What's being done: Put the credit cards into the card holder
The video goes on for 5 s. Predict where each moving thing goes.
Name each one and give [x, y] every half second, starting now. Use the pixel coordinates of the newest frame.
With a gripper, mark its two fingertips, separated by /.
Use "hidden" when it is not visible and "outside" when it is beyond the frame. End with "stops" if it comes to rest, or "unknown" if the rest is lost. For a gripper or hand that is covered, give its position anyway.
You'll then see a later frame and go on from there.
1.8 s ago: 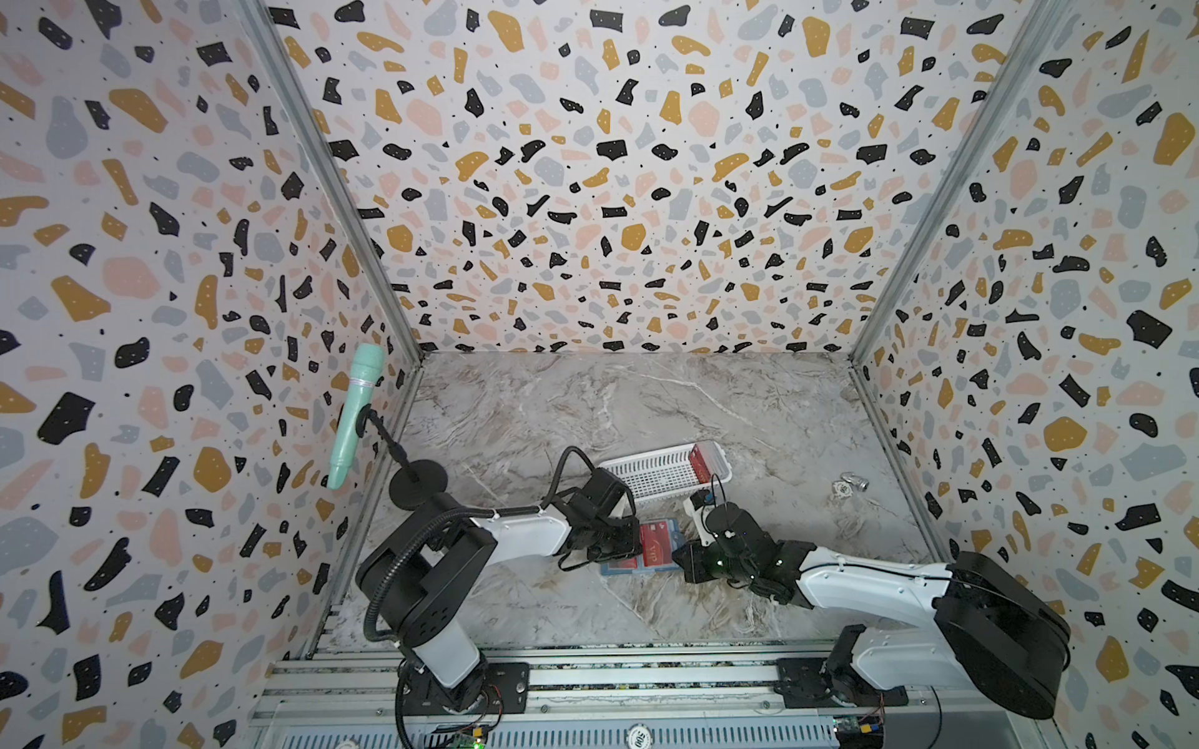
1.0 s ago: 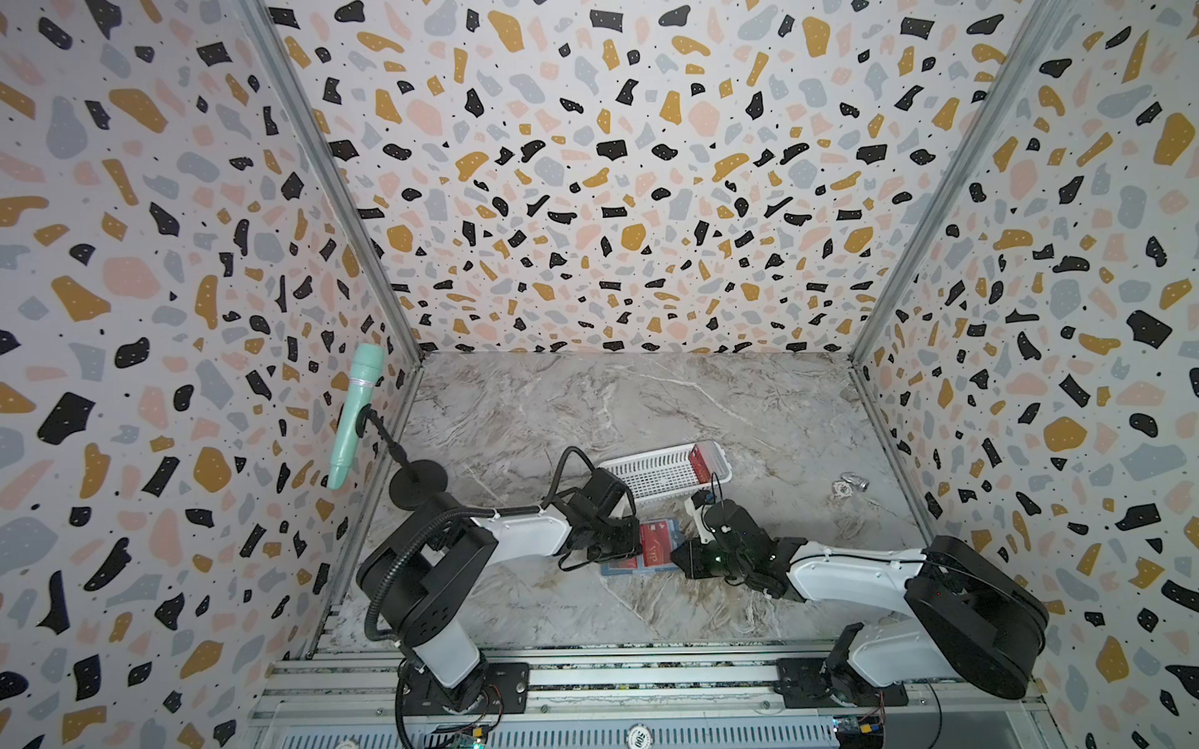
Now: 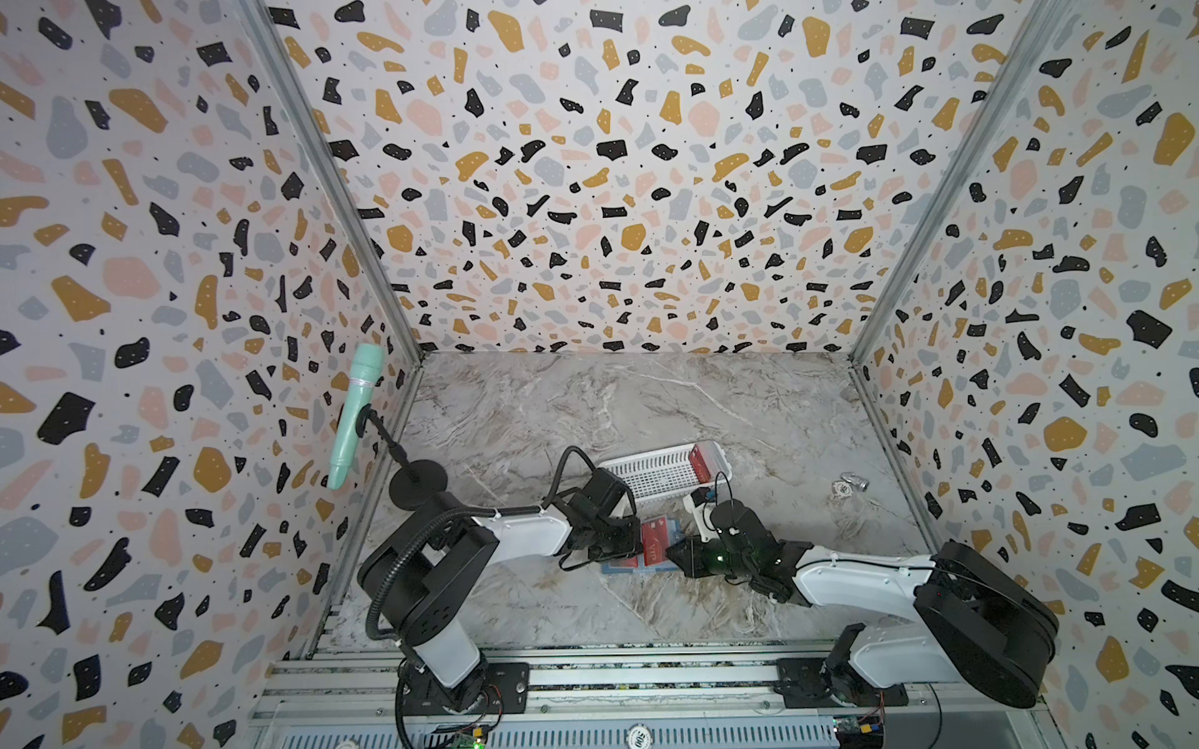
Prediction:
white plastic basket: [661, 472] [661, 472] [661, 472] [661, 472] [661, 472] [661, 472] [661, 472] [661, 472] [651, 488] [645, 495] [642, 496]
red credit card: [654, 541] [652, 539] [630, 545] [626, 545] stops
red credit card: [699, 464] [699, 464] [699, 464] [699, 464] hidden [699, 464] [699, 464] [699, 464] [685, 481] [677, 487] [672, 489]
stack of red cards: [699, 464] [699, 464] [699, 464] [699, 464] hidden [699, 464] [699, 464] [699, 464] [685, 481] [677, 488] [672, 491]
robot's left gripper: [642, 551]/[643, 551] [643, 547]/[645, 547] [621, 510]/[628, 509] [608, 497]/[618, 494] [615, 487]/[625, 485] [631, 481]/[640, 480] [641, 484]/[650, 483] [640, 489]/[648, 488] [641, 488]/[649, 486] [652, 493]/[659, 493] [655, 499]/[658, 499]
robot's right gripper: [665, 550]/[669, 550] [657, 546]/[664, 545] [639, 540]/[649, 538] [626, 539]/[637, 536] [663, 509]/[674, 507] [705, 464]/[733, 461] [701, 459]/[734, 456] [697, 461]/[721, 459] [684, 478]/[706, 476] [672, 483]/[704, 481] [666, 489]/[701, 484]

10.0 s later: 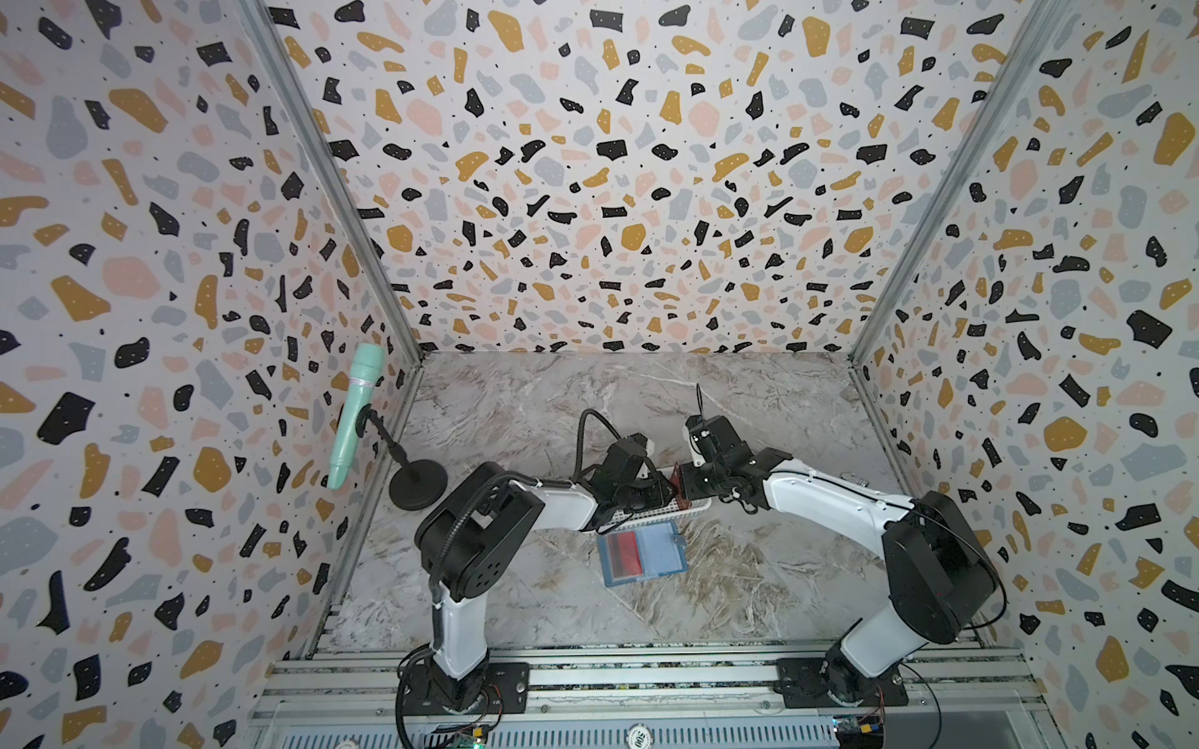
red credit card: [676, 479] [695, 457] [695, 468] [704, 448] [695, 451] [693, 453] [666, 490] [643, 530] [631, 555] stops
robot's left gripper: [671, 493]/[678, 492] [668, 471]/[677, 470] [676, 469]/[683, 467] [681, 464]/[685, 462] [688, 462]/[689, 459] [689, 459]/[689, 459] [664, 482]/[664, 482] [629, 537]/[629, 537] [624, 558]/[624, 558] stops
robot's right gripper: [686, 476]/[687, 476] [704, 451]/[704, 451] [706, 461]/[706, 461] [720, 448]/[720, 448] [713, 452]/[714, 452] [710, 455]/[711, 455] [698, 487]/[706, 487] [684, 547]/[694, 546] [680, 554]/[689, 553] stops

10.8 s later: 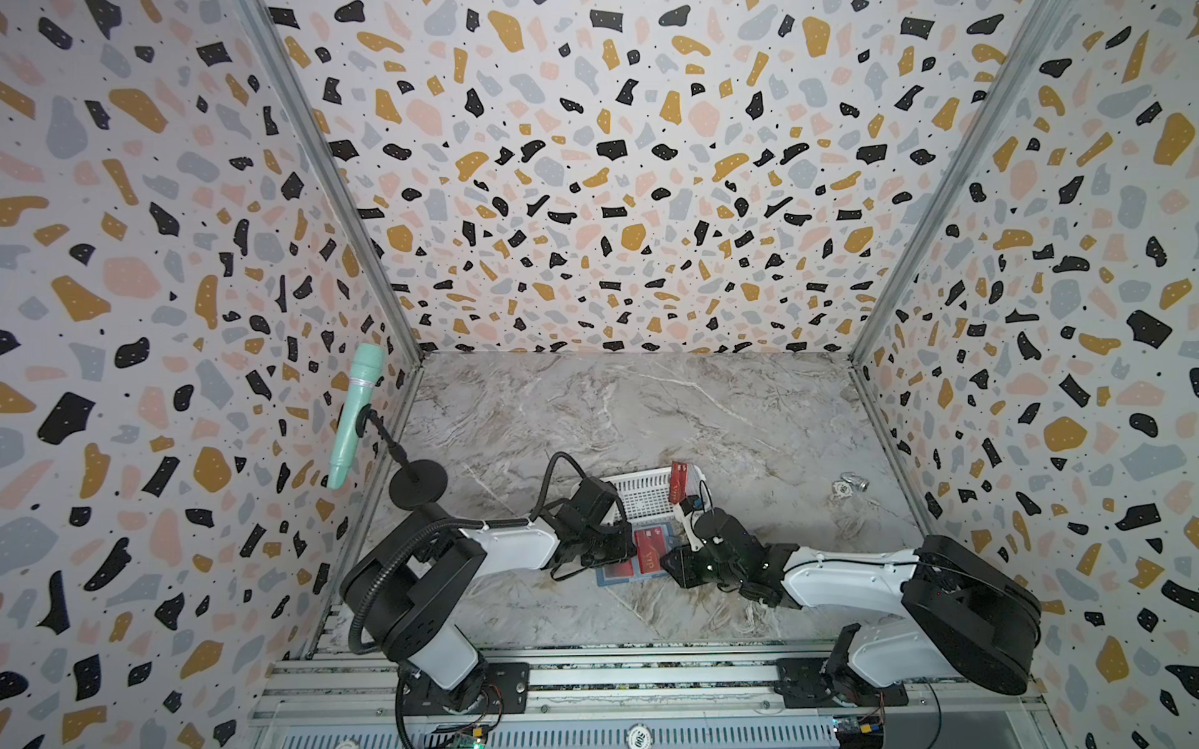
robot's left gripper: [635, 553]/[636, 553] [636, 553]/[637, 553] [644, 554]/[644, 554] [642, 547]/[645, 546] [621, 519]/[627, 517] [617, 505]/[625, 503] [619, 504]/[628, 503] [638, 489]/[645, 489] [645, 493]/[653, 493] [637, 495]/[660, 494] [625, 496]/[659, 495]
robot's right gripper: [659, 560]/[667, 558] [657, 554]/[664, 553] [654, 551]/[661, 550] [658, 553]/[665, 552] [641, 551]/[648, 549] [629, 552]/[636, 549] [655, 534]/[663, 531] [697, 502]/[706, 500] [689, 472]/[698, 471] [683, 467]/[692, 466] [680, 467]/[685, 466]

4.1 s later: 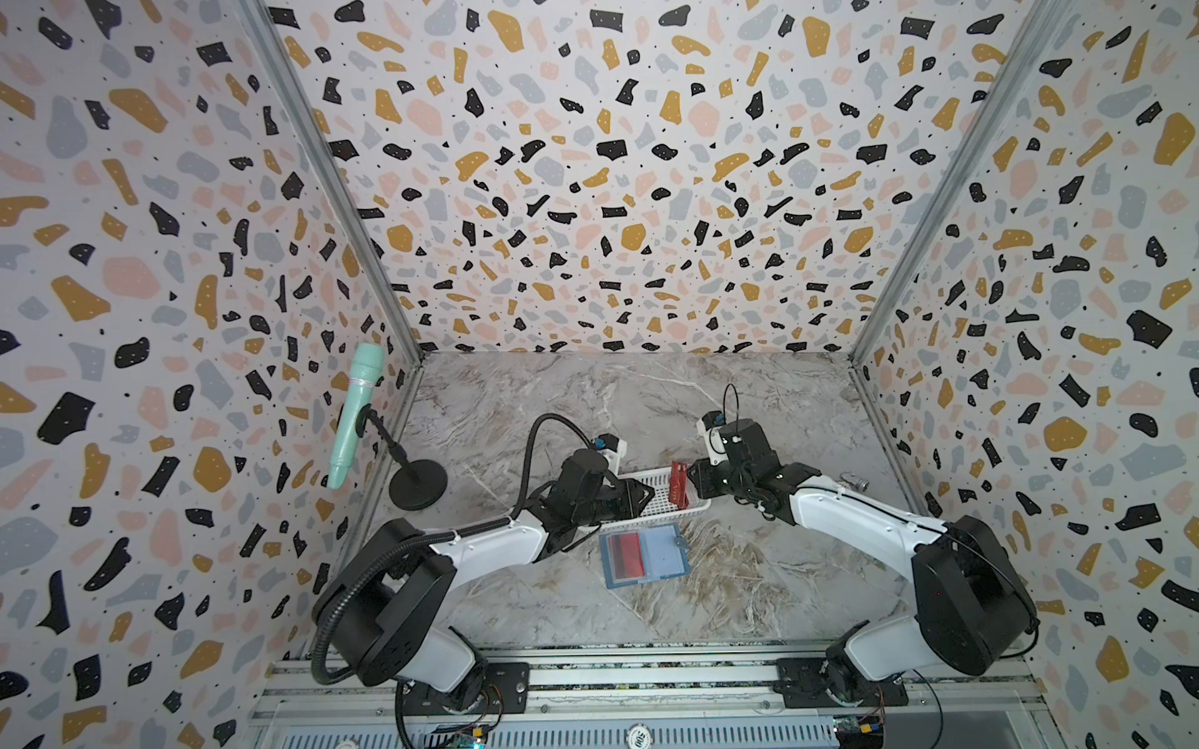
red credit card: [678, 485] [678, 485] [678, 485] [678, 484] [682, 474] [684, 490] [685, 500] [685, 500] [665, 520] [642, 543] [633, 552]
robot's left gripper: [645, 494]/[654, 493] [632, 496]/[663, 495] [624, 495]/[659, 495] [621, 498]/[654, 499] [634, 497]/[656, 498] [665, 503]/[676, 508] [674, 503]/[677, 505] [677, 505]/[677, 505] [658, 524]/[658, 524] [635, 546]/[635, 546] [628, 555]/[628, 555]
robot's right gripper: [688, 470]/[696, 469] [683, 467]/[691, 466] [680, 467]/[684, 466] [681, 464]/[682, 464] [686, 444]/[687, 444] [693, 476]/[693, 476] [690, 484]/[690, 483] [691, 486]/[694, 483] [693, 503]/[704, 499] [675, 549]/[684, 546] [676, 562]/[684, 560]

